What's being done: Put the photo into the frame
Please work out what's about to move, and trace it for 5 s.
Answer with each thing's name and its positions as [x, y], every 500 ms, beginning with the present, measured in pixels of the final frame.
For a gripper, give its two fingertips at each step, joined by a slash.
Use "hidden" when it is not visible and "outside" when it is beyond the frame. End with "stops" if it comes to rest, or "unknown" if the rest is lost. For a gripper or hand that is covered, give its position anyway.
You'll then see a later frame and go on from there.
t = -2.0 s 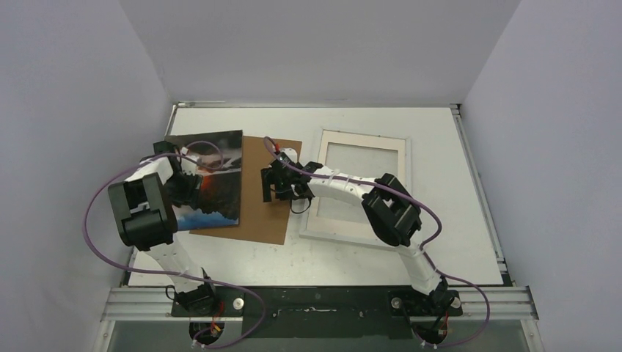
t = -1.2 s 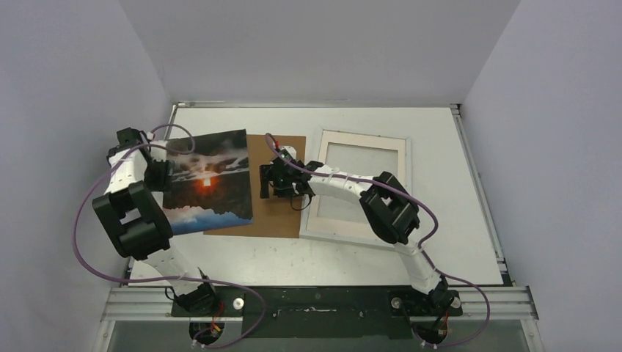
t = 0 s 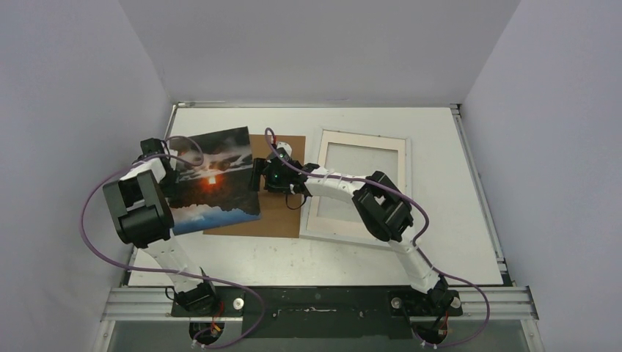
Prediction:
robot's left gripper: [154, 199]/[168, 200] [167, 200]/[181, 202] [169, 200]/[183, 202] stops
robot's right gripper: [250, 187]/[273, 188] [247, 188]/[270, 189] [239, 192]/[260, 196] [235, 185]/[249, 194] [224, 174]/[234, 180] [220, 175]/[228, 179] [217, 168]/[226, 167] [227, 175]/[238, 175] [246, 183]/[262, 185] [257, 189]/[275, 192] [254, 192]/[269, 196]

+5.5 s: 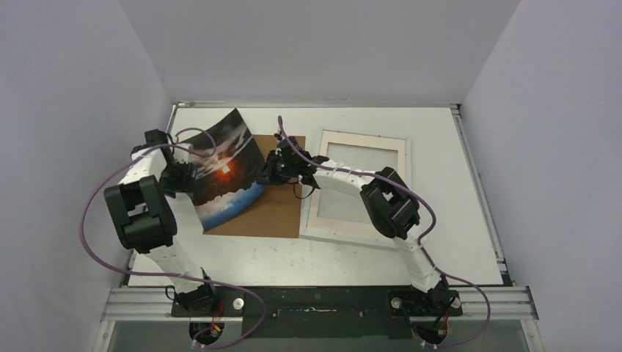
sunset photo: [223, 171] [286, 98] [359, 198] [393, 174] [395, 127] [368, 152] [346, 193] [331, 214] [330, 226] stops
robot's left gripper: [176, 196]/[193, 197] [172, 138]/[200, 139] [199, 159]/[226, 161] [205, 157]/[231, 160] [206, 158]/[232, 161] [205, 161]/[232, 164] [201, 163]/[228, 165] stops
robot's right gripper: [258, 180]/[259, 181] [292, 111]/[295, 111] [386, 128]/[389, 128] [421, 116]/[425, 117] [402, 83]/[405, 83] [342, 119]/[344, 118] [292, 160]/[293, 159] [285, 203]/[286, 202] [283, 249]/[290, 222] [296, 265]/[318, 242] [329, 280]/[356, 273]

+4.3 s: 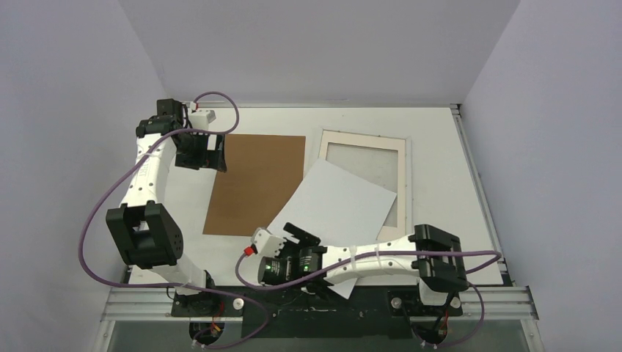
sunset photo: [330, 226] [329, 228] [329, 228] [329, 228] [329, 228] [328, 224] [326, 219] [327, 214] [328, 209] [330, 200] [347, 177]
robot's left gripper: [200, 168]/[226, 169] [200, 168]/[226, 170] [218, 178]/[243, 182] [244, 187]/[266, 194] [267, 210]/[286, 213] [276, 216]/[288, 218] [278, 216]/[288, 218] [280, 214]/[289, 216] [282, 212]/[292, 214] [280, 211]/[295, 214] [254, 176]/[272, 174]
robot's right gripper: [290, 259]/[305, 233] [315, 284]/[341, 267] [343, 265]/[366, 271] [346, 257]/[369, 267] [344, 248]/[365, 259] [343, 246]/[364, 256] [346, 236]/[358, 241] [350, 219]/[359, 223] [350, 208]/[365, 215] [356, 201]/[358, 202] [366, 162]/[368, 162]

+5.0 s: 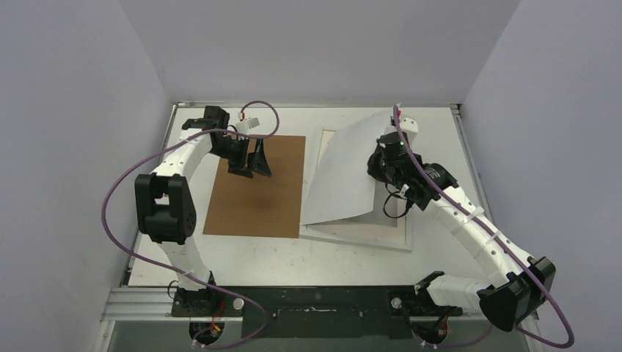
sunset photo: [348, 175] [348, 181] [348, 186] [350, 195] [348, 201] [348, 204] [349, 207] [349, 206] [349, 204] [351, 202] [352, 199]
robot's left gripper: [254, 176]/[272, 174] [256, 184]/[274, 182] [257, 184]/[275, 182] [257, 184]/[275, 183] [257, 185]/[275, 184] [260, 186]/[278, 186] [276, 201]/[294, 204] [283, 208]/[300, 210] [290, 212]/[302, 213] stops
robot's right gripper: [370, 162]/[372, 163] [380, 175]/[382, 175] [380, 174]/[383, 174] [382, 203]/[391, 203] [383, 217]/[394, 218] [378, 232]/[389, 236] [369, 250]/[391, 264] [362, 242]/[379, 258] [363, 217]/[379, 231] [373, 220]/[386, 230] [383, 216]/[389, 219]

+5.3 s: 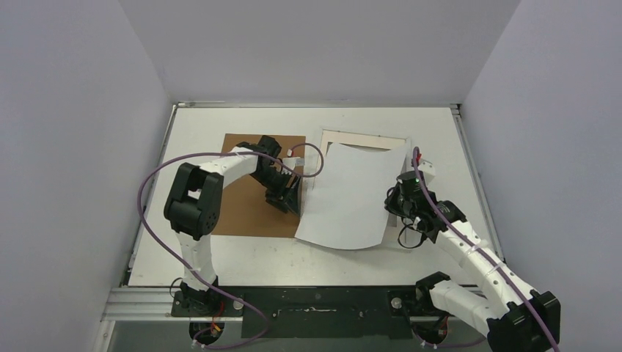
sunset photo: [353, 196] [352, 192] [351, 187] [351, 178] [353, 174] [352, 174] [351, 173] [350, 171] [349, 173] [344, 165] [345, 168]
robot's left gripper: [288, 212]/[298, 213] [284, 205]/[294, 205] [283, 203]/[293, 204] stops
robot's right gripper: [387, 201]/[389, 202] [385, 190]/[388, 190] [379, 186]/[381, 185] [381, 174]/[383, 174] [384, 176]/[386, 175] [381, 174]/[383, 174] [376, 176]/[378, 175] [372, 174]/[374, 174] [371, 177]/[373, 176] [366, 168]/[368, 167] [367, 170]/[369, 169]

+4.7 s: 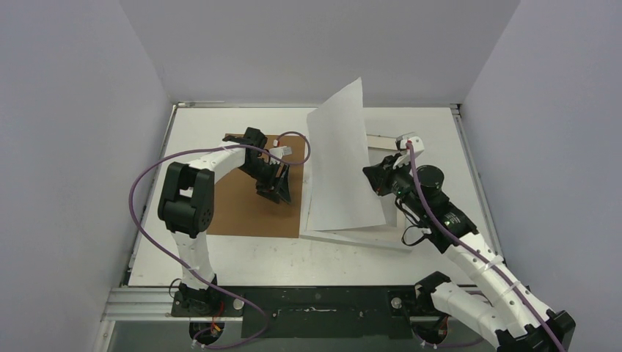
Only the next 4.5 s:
sunset photo: [341, 163] [346, 171] [347, 178] [350, 182] [356, 184] stops
robot's left gripper: [280, 201]/[290, 201] [280, 201]/[290, 201] [281, 201]/[290, 201] [281, 200]/[290, 200] [281, 200]/[291, 200] [281, 200]/[291, 200] [279, 199]/[289, 199] [260, 189]/[271, 187] [208, 188]/[222, 184] [215, 188]/[229, 186]
robot's right gripper: [365, 167]/[367, 167] [368, 173]/[370, 173] [371, 178]/[373, 178] [370, 184]/[379, 183] [370, 184]/[398, 182] [379, 182]/[408, 181] [375, 180]/[404, 180] [322, 209]/[351, 204] [277, 200]/[306, 192] [329, 222]/[341, 221]

